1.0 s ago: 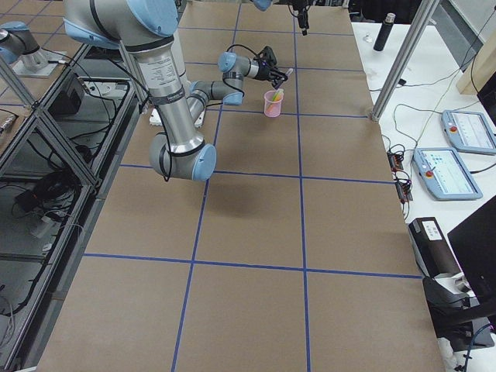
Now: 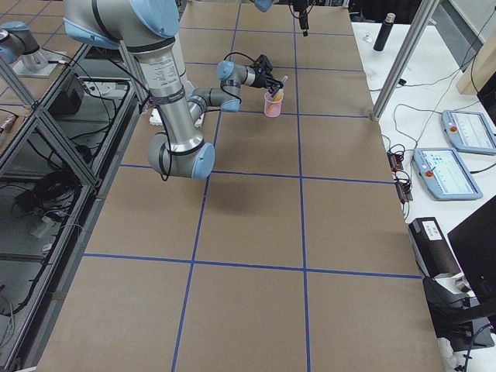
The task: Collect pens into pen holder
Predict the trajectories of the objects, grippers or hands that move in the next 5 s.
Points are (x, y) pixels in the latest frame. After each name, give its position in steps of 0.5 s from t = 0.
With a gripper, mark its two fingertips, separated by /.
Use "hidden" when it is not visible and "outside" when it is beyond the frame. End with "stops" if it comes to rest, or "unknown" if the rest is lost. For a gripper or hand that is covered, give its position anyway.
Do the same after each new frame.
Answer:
purple pen: (278, 88) (276, 96) (274, 101) stops
robot's left gripper: (308, 32)/(306, 38) (308, 31)/(307, 37) (310, 23)/(308, 30) outside/(310, 10) outside outside outside outside stops
robot's right gripper: (281, 84)/(283, 87) (279, 83)/(282, 89) (275, 74)/(283, 87) (285, 105)/(292, 115) (301, 156)/(308, 171) (284, 202)/(289, 223) (270, 226)/(271, 250) (265, 239)/(265, 267) (259, 246)/(258, 274) stops

